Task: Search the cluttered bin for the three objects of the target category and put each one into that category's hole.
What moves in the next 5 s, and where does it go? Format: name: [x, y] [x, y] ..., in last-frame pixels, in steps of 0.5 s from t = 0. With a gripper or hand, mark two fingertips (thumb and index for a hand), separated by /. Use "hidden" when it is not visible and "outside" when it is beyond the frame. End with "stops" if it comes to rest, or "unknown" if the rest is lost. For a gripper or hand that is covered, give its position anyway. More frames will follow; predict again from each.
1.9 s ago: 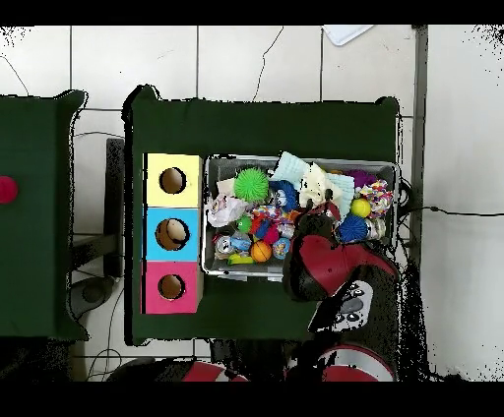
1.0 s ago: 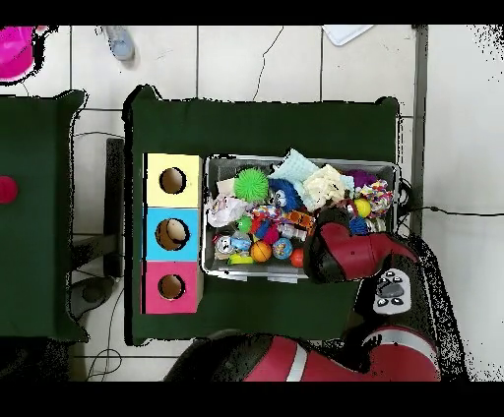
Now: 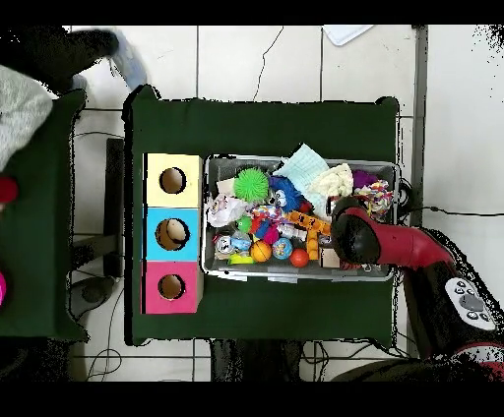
cream cloth: [332, 183] [324, 183] [314, 186] [302, 189] [277, 187] [247, 205] [239, 212] [230, 218] [223, 223] [225, 232] [233, 241]
light blue cloth: [308, 177] [302, 177] [296, 176] [290, 174] [282, 175] [269, 186] [269, 191] [270, 196] [270, 199] stops
green spiky ball: [251, 185] [250, 185] [248, 185] [246, 185] [243, 186] [234, 188] stops
red ball: [5, 190] [0, 211] hidden hidden hidden hidden hidden hidden hidden hidden hidden
human hand: [2, 208]/[0, 212] [9, 219]/[0, 222] [3, 226]/[0, 229] outside outside outside outside outside outside outside outside
gripper: [346, 191]/[346, 191] [336, 193]/[337, 193] [324, 196]/[324, 196] [310, 197]/[310, 197] [277, 200]/[277, 200] [246, 218]/[246, 218] [237, 227]/[238, 227] [230, 233]/[231, 233] [208, 241]/[208, 241] [212, 252]/[212, 252] [224, 265]/[237, 266]

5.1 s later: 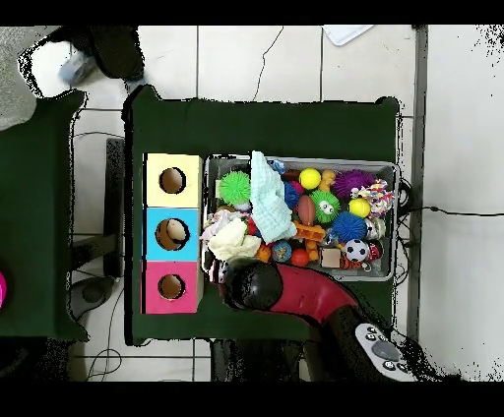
gripper: [226, 266]/[241, 266] [239, 259]/[254, 259] [264, 244]/[279, 243] [297, 225]/[313, 224] [320, 210]/[336, 210] [328, 196]/[344, 195] [328, 185]/[344, 184] [328, 184]/[342, 182] [333, 182]/[347, 181] [336, 180]/[351, 179] [327, 173]/[340, 175]

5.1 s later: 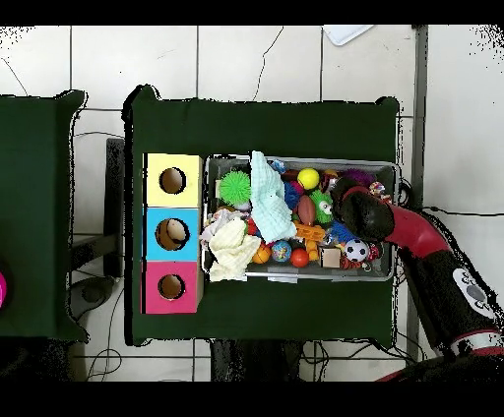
small tan teddy bear: [328, 181] [327, 182] [324, 182] [316, 184] [304, 189] [301, 191] [298, 193] [293, 201] [286, 213] [277, 217] [260, 222]
yellow smiley ball: [308, 179] [308, 179] [306, 178] [300, 179] [289, 181] [285, 181] [282, 182] stops
purple spiky ball: [358, 183] [357, 183] [355, 183] [350, 183] [343, 183] [340, 183] [338, 182] [332, 182] [316, 182] [308, 182] [302, 184]
multicoloured rope toy: [377, 197] [375, 197] [374, 197] [373, 196] [374, 190] stops
gripper: [328, 172]/[341, 175] [328, 171]/[340, 175] [328, 173]/[330, 173] [317, 174]/[319, 175] [309, 177]/[311, 178] [306, 180]/[308, 180] [303, 180]/[305, 180] [297, 188]/[299, 188] [289, 200]/[292, 201] [281, 203]/[283, 203] [262, 207]/[264, 207]

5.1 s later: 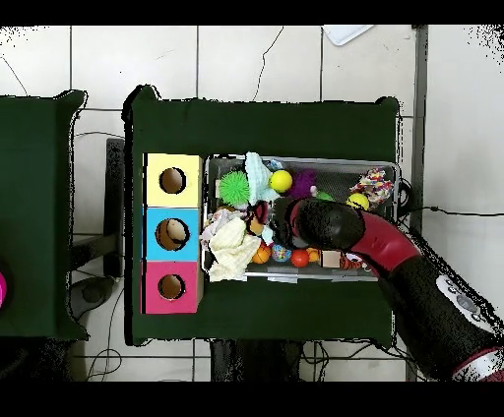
small tan teddy bear: [257, 223] [237, 233] [223, 243] [217, 252] [213, 256] [203, 256] [192, 261] [180, 266] [168, 289] [165, 308] [165, 306]
purple spiky ball: [301, 185] [299, 188] [297, 190] [296, 192] [295, 192] [295, 192] [296, 191] [298, 190] [313, 183] stops
gripper: [259, 208]/[261, 208] [239, 215]/[241, 215] [226, 225]/[229, 225] [220, 234]/[223, 234] [217, 237]/[220, 238] [209, 236]/[212, 236] [195, 238]/[198, 239] [190, 244]/[192, 245] [182, 266]/[185, 266] [174, 289]/[177, 289] [174, 288]/[176, 288]

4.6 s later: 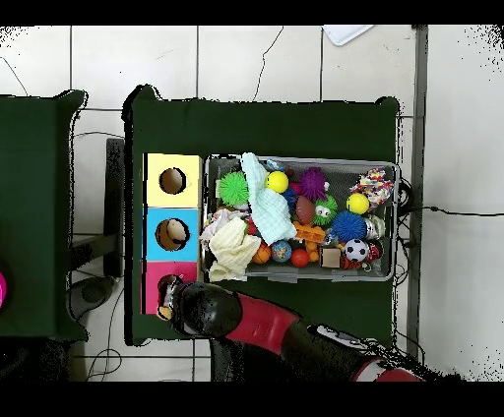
small tan teddy bear: [165, 308] [165, 305] [165, 305] [165, 304] [165, 304] [163, 303] [167, 295] [172, 289] stops
gripper: [174, 289]/[176, 290] [174, 287]/[176, 288] [174, 287]/[176, 288] [171, 287]/[177, 287] [167, 285]/[180, 287] [168, 286]/[182, 288] [170, 294]/[186, 297] [177, 295]/[194, 297] [194, 284]/[210, 286] [222, 257]/[238, 259] [249, 243]/[265, 244]

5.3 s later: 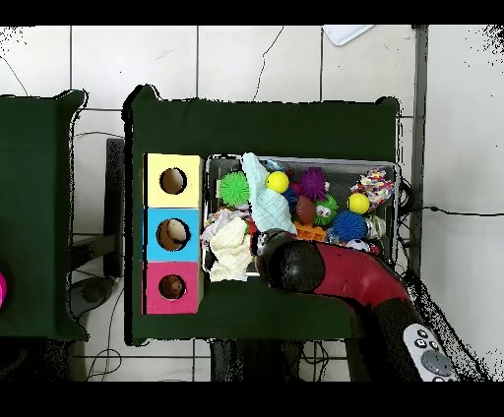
gripper: [266, 235]/[282, 236] [297, 223]/[312, 223] [332, 204]/[348, 203] [358, 181]/[375, 180] [370, 161]/[387, 159] [360, 154]/[377, 151] [353, 156]/[369, 153] [348, 156]/[364, 153] [354, 157]/[369, 153] [364, 158]/[380, 153] [373, 157]/[387, 153]

